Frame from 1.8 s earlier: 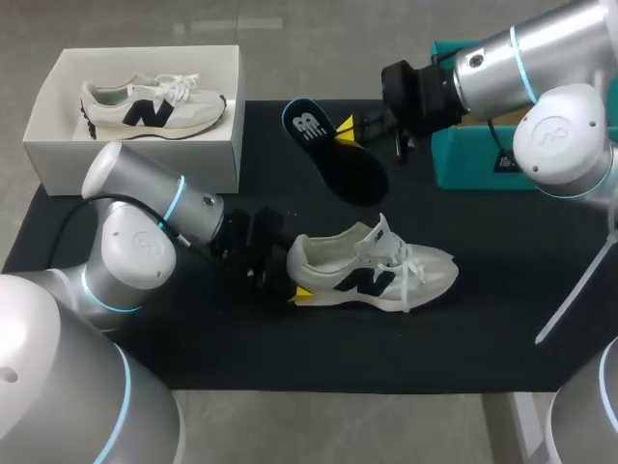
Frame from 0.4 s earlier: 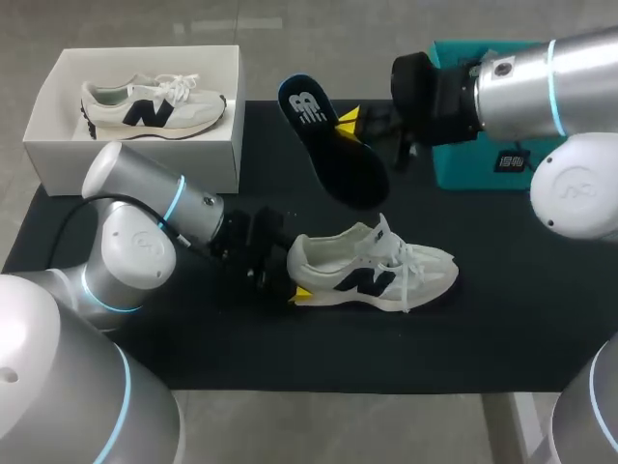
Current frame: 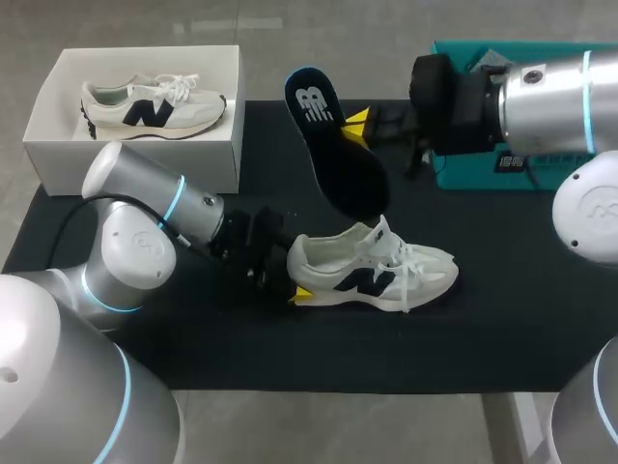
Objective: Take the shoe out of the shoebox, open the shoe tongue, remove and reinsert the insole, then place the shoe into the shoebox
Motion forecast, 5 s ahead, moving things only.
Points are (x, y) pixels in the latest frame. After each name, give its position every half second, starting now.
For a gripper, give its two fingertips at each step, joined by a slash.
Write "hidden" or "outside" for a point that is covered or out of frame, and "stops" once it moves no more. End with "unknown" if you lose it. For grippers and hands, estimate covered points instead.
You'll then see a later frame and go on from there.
black and blue insole: (337, 148) (341, 161) (344, 148) (362, 145) (391, 157) (413, 164) (425, 166) stops
robot's left gripper: (311, 264)/(309, 296) (311, 264)/(309, 296) (311, 264)/(310, 296) (311, 264)/(309, 296) (311, 264)/(310, 296) (311, 264)/(310, 296) (311, 264)/(310, 296) (311, 264)/(309, 297) (305, 256)/(303, 295) (296, 244)/(294, 284) (302, 223)/(298, 266)
robot's right gripper: (344, 135)/(344, 134) (350, 149)/(350, 148) (355, 135)/(355, 135) (377, 126)/(377, 126) (409, 139)/(409, 138) (432, 148)/(433, 148) (447, 148)/(447, 148) (446, 150)/(446, 149) stops

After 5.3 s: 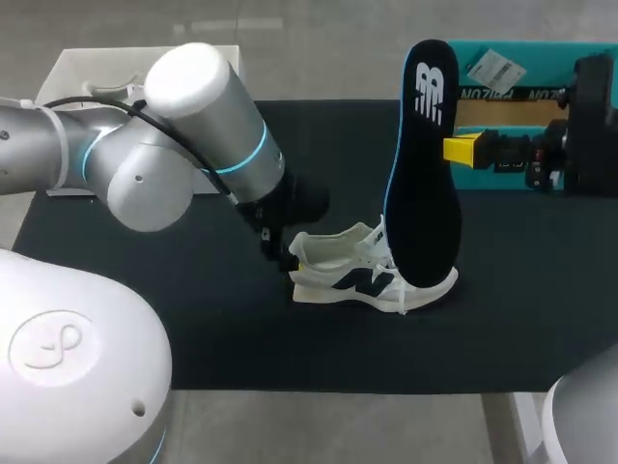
robot's left gripper: (301, 225)/(299, 268) (303, 224)/(300, 267) (291, 215)/(285, 256) (302, 216)/(292, 257) (305, 218)/(297, 260) (306, 218)/(297, 260) (306, 218)/(298, 260) (330, 211)/(324, 253) (353, 215)/(351, 255) (351, 213)/(348, 249) (361, 214)/(355, 250)

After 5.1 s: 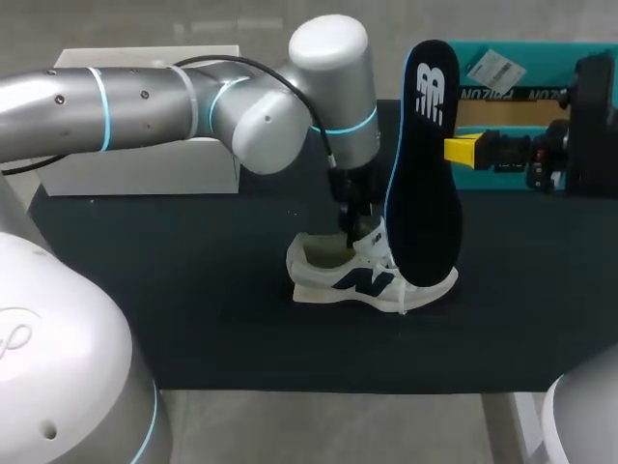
white sneaker: (369, 272) (368, 265) (368, 263) (357, 243) (351, 233) (346, 225) (347, 224) (350, 222) (351, 223) (353, 227) (356, 232)
robot's left gripper: (365, 216)/(359, 251) (364, 233)/(362, 243) (362, 238)/(362, 239) (368, 219)/(368, 219) (346, 201)/(345, 201) (349, 200)/(349, 200) (354, 204)/(353, 205) (360, 197)/(359, 197) (360, 203)/(359, 203) (362, 210)/(361, 210) (377, 223)/(364, 222)

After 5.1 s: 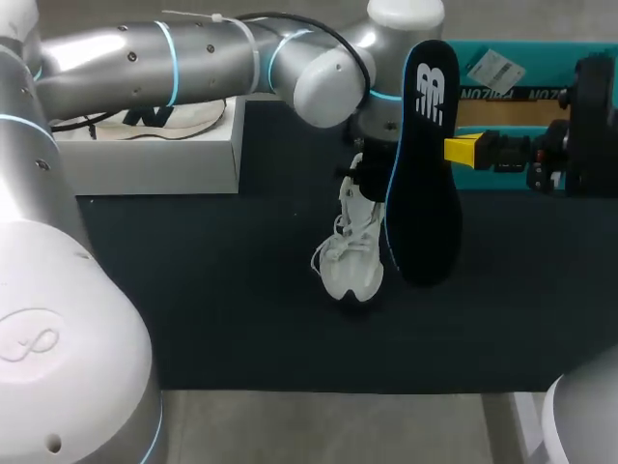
black and blue insole: (424, 170) (424, 170) (424, 170) (424, 170) (426, 168) (442, 154) (475, 133) (479, 113) (476, 102) (475, 92) (474, 85)
robot's left gripper: (384, 222)/(365, 220) (407, 184)/(361, 194) (405, 149)/(360, 172) (403, 107)/(364, 138) (399, 76)/(372, 117) (394, 73)/(373, 116) (391, 76)/(375, 118) (377, 91)/(369, 130) (376, 88)/(368, 126) (378, 85)/(371, 125) (384, 66)/(381, 107)
robot's right gripper: (445, 153)/(445, 153) (445, 153)/(445, 153) (445, 153)/(445, 153) (445, 153)/(445, 153) (445, 153)/(445, 153) (463, 146)/(463, 146) (506, 112)/(506, 112) (504, 88)/(504, 89) (494, 66)/(494, 66) (497, 67)/(498, 67) (498, 55)/(498, 55)

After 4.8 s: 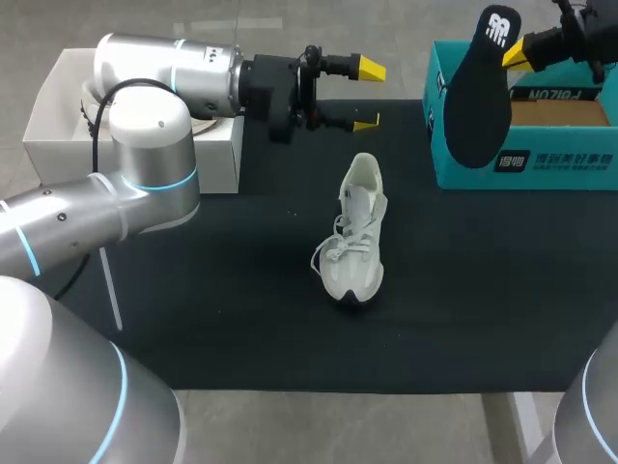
black and blue insole: (481, 91) (463, 77) (435, 82) (422, 86) (409, 90) (407, 93) (409, 96) (409, 95) (409, 94) (409, 91) (412, 88)
robot's left gripper: (383, 80)/(377, 120) (390, 73)/(388, 114) (399, 69)/(396, 111) (403, 69)/(401, 112) (402, 84)/(401, 116) (407, 90)/(405, 115) (412, 104)/(411, 110) (413, 104)/(413, 106) (411, 103)/(411, 105) (412, 101)/(412, 102) (417, 91)/(416, 93)
robot's right gripper: (502, 65)/(502, 65) (483, 52)/(483, 52) (450, 54)/(450, 55) (427, 66)/(427, 66) (419, 62)/(420, 62) (423, 66)/(423, 66) (419, 72)/(419, 72) (419, 54)/(425, 65) outside/(459, 37) (461, 16)/(462, 56) (476, 40)/(473, 81)

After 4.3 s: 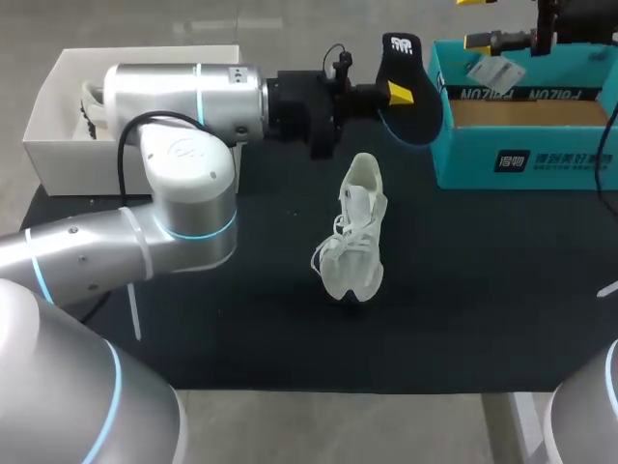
black and blue insole: (408, 92) (411, 89) (414, 86) (416, 84) (418, 82) (420, 81) (415, 76) (412, 79) (410, 82) (410, 90) (407, 107)
robot's left gripper: (410, 101)/(410, 103) (416, 92)/(416, 94) (417, 91)/(416, 93) (417, 91)/(417, 93) (417, 91)/(417, 93) (421, 84)/(421, 86) (419, 78)/(418, 80) (415, 69)/(415, 71) (415, 65)/(415, 67) (414, 71)/(414, 72) (413, 74)/(413, 75)
robot's right gripper: (456, 0)/(463, 41) (466, 34)/(467, 73) (483, 48)/(480, 89) (483, 47)/(480, 89) (480, 62)/(475, 103) (491, 66)/(483, 108) (497, 68)/(488, 111) stops

